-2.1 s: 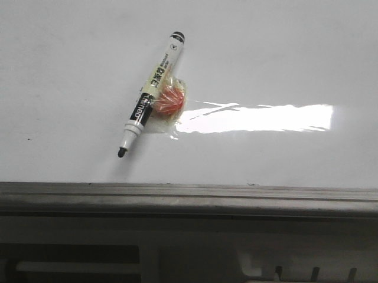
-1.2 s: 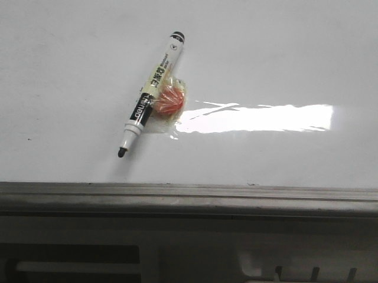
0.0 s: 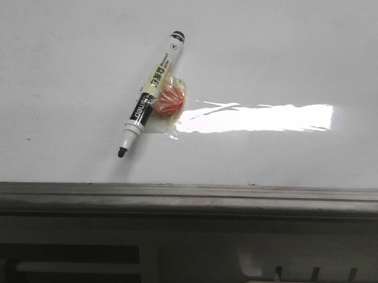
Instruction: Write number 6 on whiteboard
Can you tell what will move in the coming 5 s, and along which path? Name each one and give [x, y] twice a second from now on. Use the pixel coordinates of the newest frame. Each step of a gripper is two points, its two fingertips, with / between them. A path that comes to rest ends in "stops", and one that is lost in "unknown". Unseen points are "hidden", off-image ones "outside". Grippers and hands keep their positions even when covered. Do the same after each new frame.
whiteboard marker with taped red magnet: [151, 94] [151, 94] [151, 94] [158, 80] [160, 44] [158, 27] [158, 28] hidden hidden hidden [292, 25]
left gripper: outside [61, 87]/[27, 91] [120, 107]/[83, 113] [154, 121]/[128, 114] [139, 110]/[132, 85] [132, 104]/[131, 71] [132, 105]/[131, 72] outside outside outside outside
right gripper: outside outside outside outside [371, 37]/[377, 29] [278, 34]/[289, 27] [122, 29]/[142, 24] outside outside outside [282, 25]/[286, 16]

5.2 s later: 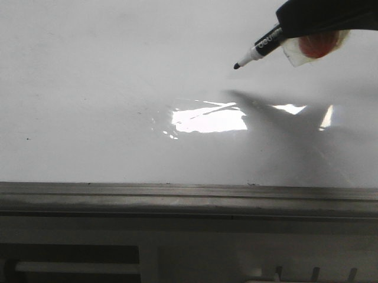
whiteboard marker with taped red magnet: [292, 25] [293, 51] [295, 77] [320, 100] [306, 90] [275, 102] [240, 114] [212, 109] [208, 103] [193, 94] [173, 84]
left gripper: outside outside outside outside outside outside [123, 174]/[138, 120] [202, 208]/[183, 139] [221, 196]/[191, 132] [211, 165]/[185, 130] [197, 130]/[177, 129]
right gripper: [282, 25]/[286, 16] [284, 55]/[286, 45] [287, 85]/[286, 74] [313, 109]/[315, 93] [299, 98]/[298, 87] [267, 117]/[264, 93] [231, 139]/[227, 97] [203, 133]/[203, 93] [193, 139]/[198, 87] outside outside

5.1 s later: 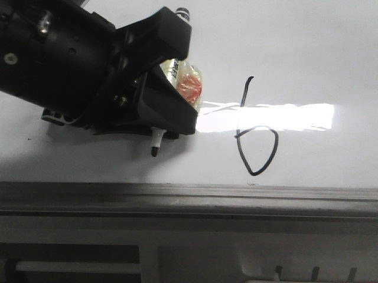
left gripper: [194, 123]/[175, 129] [193, 122]/[175, 127] [193, 120]/[174, 126] [194, 116]/[172, 124] [200, 101]/[159, 114] [206, 86]/[147, 105] [169, 41]/[114, 65] [75, 22]/[39, 41] [27, 33]/[0, 48] outside outside

